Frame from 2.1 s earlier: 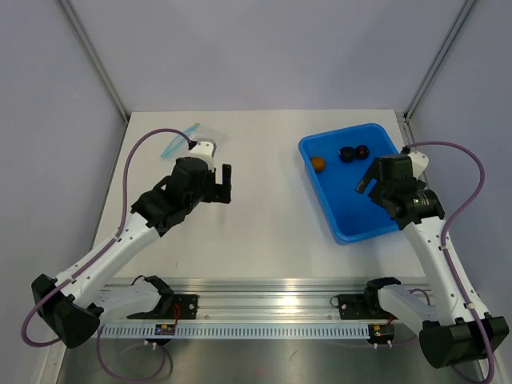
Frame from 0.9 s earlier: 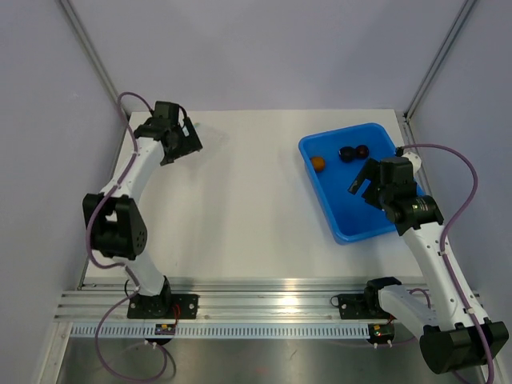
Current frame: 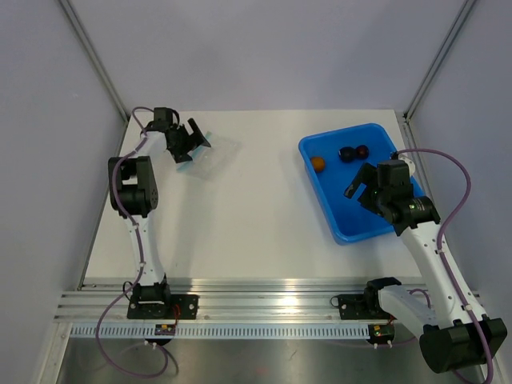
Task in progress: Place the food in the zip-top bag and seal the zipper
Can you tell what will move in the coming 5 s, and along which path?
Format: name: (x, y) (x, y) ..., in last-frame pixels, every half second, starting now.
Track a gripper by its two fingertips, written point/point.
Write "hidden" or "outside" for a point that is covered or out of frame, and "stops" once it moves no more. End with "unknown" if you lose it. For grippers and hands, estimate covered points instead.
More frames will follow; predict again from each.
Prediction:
clear zip-top bag: (210, 156) (220, 166) (220, 166) (230, 176) (247, 179) (267, 178) (279, 178) stops
robot's left gripper: (193, 158)/(210, 145) (203, 165)/(223, 155) (198, 156)/(216, 146) (212, 170)/(223, 162) (227, 175)/(235, 170) (249, 179)/(252, 177) (258, 174)/(262, 171) (247, 179)/(254, 173) (181, 168)/(195, 155) (183, 189)/(198, 177) (184, 192)/(199, 180)
robot's right gripper: (347, 190)/(372, 204) (345, 192)/(370, 206) (346, 197)/(371, 211) (344, 200)/(368, 214) (344, 201)/(368, 216) (332, 201)/(356, 213) (303, 197)/(330, 203) (287, 193)/(315, 194) (254, 184)/(276, 176) (253, 183)/(269, 174) (265, 179)/(265, 179)

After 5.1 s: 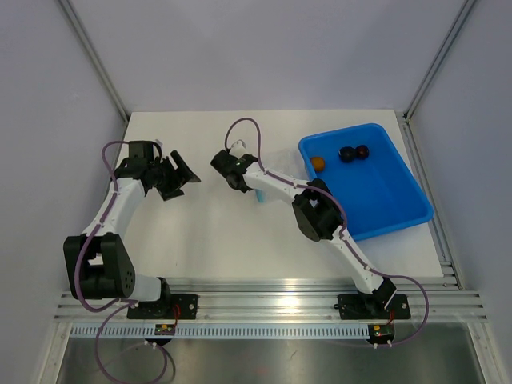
clear zip-top bag: (279, 177) (275, 184) (268, 194) (264, 195) (253, 188) (252, 185) (251, 186) (251, 186) (256, 185) (262, 185) (265, 184)
robot's left gripper: (184, 192)/(199, 180) (214, 188)/(230, 178) (234, 194)/(246, 187) (244, 198)/(248, 196) (244, 172)/(244, 172) (249, 187)/(249, 187) (246, 180)/(246, 180) (247, 176)/(247, 176) (251, 175)/(251, 175) (259, 175)/(259, 175) (261, 175)/(261, 175)
robot's right gripper: (265, 179)/(265, 179) (261, 178)/(261, 178) (259, 192)/(259, 192) (258, 194)/(258, 194) (271, 195)/(271, 195) (290, 182)/(297, 186) (338, 156)/(353, 172) (320, 158)/(333, 174) (316, 155)/(327, 169) (320, 160)/(323, 165) (326, 163)/(339, 175)

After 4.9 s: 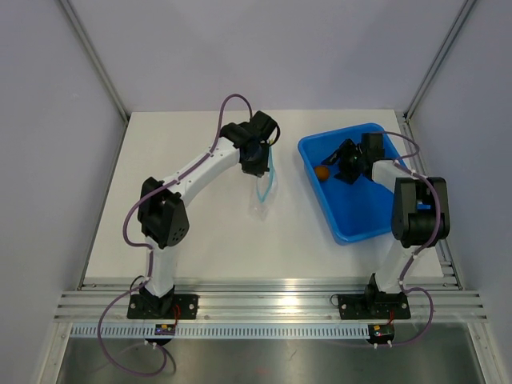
clear zip-top bag: (265, 184) (267, 183) (268, 182) (272, 181) (263, 180) (255, 179) (252, 179) (255, 181) (257, 180) (260, 180) (267, 182)
orange fruit: (322, 173) (322, 173) hidden hidden hidden hidden (321, 173) (321, 173) (319, 168) (324, 165) (331, 158)
robot's left gripper: (260, 175)/(260, 175) (263, 173)/(263, 173) (265, 171)/(265, 171) (256, 178)/(256, 178) (243, 164)/(243, 164) (243, 167)/(243, 167) (244, 168)/(244, 168) (250, 172)/(250, 172) (252, 171)/(252, 171) (254, 172)/(254, 172) (262, 174)/(262, 174)
robot's right gripper: (323, 163)/(334, 175) (288, 156)/(306, 162) (264, 180)/(280, 182) (283, 180)/(288, 181) (282, 179)/(286, 180) (270, 169)/(288, 175) (319, 156)/(339, 168) (316, 174)/(336, 184) (315, 169)/(331, 179) (319, 168)/(329, 174) (331, 160)/(342, 166)

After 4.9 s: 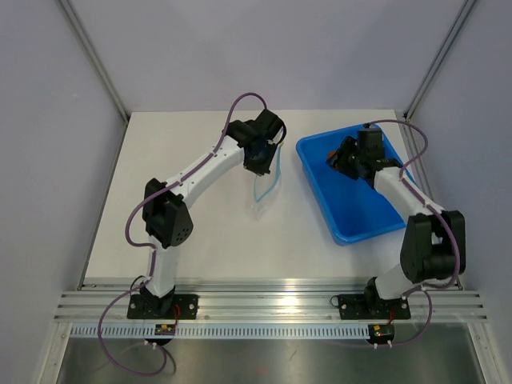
clear zip-top bag: (266, 182) (271, 183) (275, 183) (273, 183) (275, 185) (278, 185) (274, 178) (270, 172) (269, 171) (269, 172) (270, 175)
orange fruit: (334, 158) (307, 162) (286, 171) (282, 175) (283, 181) (278, 193) (270, 193) (266, 187) (265, 186) (265, 186) (266, 191)
robot's left gripper: (261, 174)/(261, 174) (267, 175)/(267, 175) (273, 175)/(273, 175) (275, 172)/(275, 172) (276, 175)/(276, 175) (276, 177)/(276, 177) (269, 170)/(269, 170) (265, 165)/(265, 165) stops
robot's right gripper: (329, 163)/(340, 169) (302, 167)/(314, 171) (277, 180)/(288, 183) (276, 184)/(288, 189) (276, 180)/(295, 187) (285, 171)/(305, 178) (342, 155)/(360, 168) (338, 158)/(358, 167) (335, 151)/(357, 153) (337, 157)/(355, 157) (340, 160)/(353, 162)

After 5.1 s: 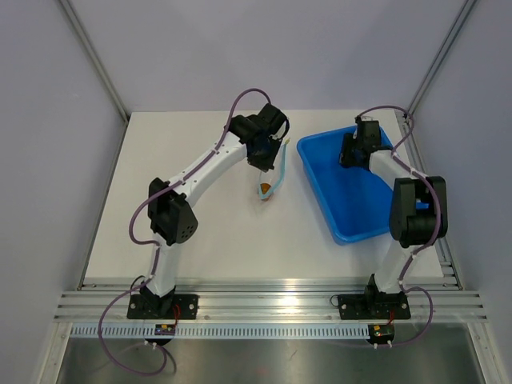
clear zip-top bag: (270, 176) (275, 182) (273, 182) (272, 183) (277, 184) (278, 185) (278, 186) (283, 187) (284, 182) stops
orange fruit: (266, 191) (273, 195) (270, 196) (268, 197) (273, 198) (274, 198) (273, 196) (277, 201) stops
dark purple fruit: (347, 160) (303, 154) (287, 160) (280, 167) (285, 171) (289, 175) (290, 179) (282, 184) stops
robot's left gripper: (266, 170)/(266, 170) (272, 174)/(272, 174) (270, 178)/(270, 178) (269, 175)/(269, 175) (275, 176)/(275, 176) (277, 175)/(277, 175) (282, 174)/(282, 174) (283, 176)/(283, 176) (280, 175)/(280, 175) stops
robot's right gripper: (341, 160)/(355, 162) (303, 149)/(315, 150) (276, 170)/(286, 172) (273, 167)/(283, 170) (283, 171)/(294, 174) (282, 176)/(293, 179) (286, 177)/(298, 181) (285, 169)/(307, 177) (352, 153)/(374, 167) (354, 153)/(373, 164) (354, 149)/(371, 156)

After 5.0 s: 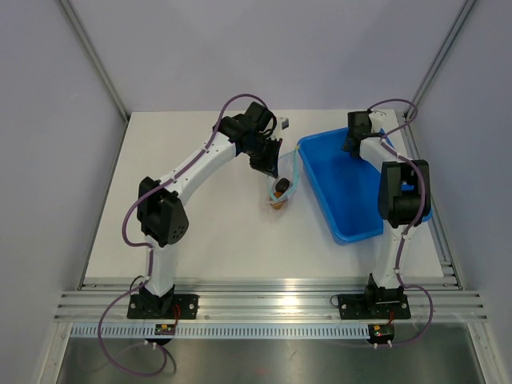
dark red fruit: hidden hidden hidden hidden (362, 151) hidden hidden hidden hidden (317, 153) (286, 174)
robot's right gripper: (354, 150)/(371, 157) (355, 148)/(369, 152) (358, 150)/(366, 152) (355, 169)/(362, 171) (353, 147)/(372, 152) (352, 153)/(371, 156) (355, 152)/(370, 153) (358, 153)/(368, 155) (361, 157)/(372, 160) (313, 159)/(325, 161) (284, 179)/(296, 179)

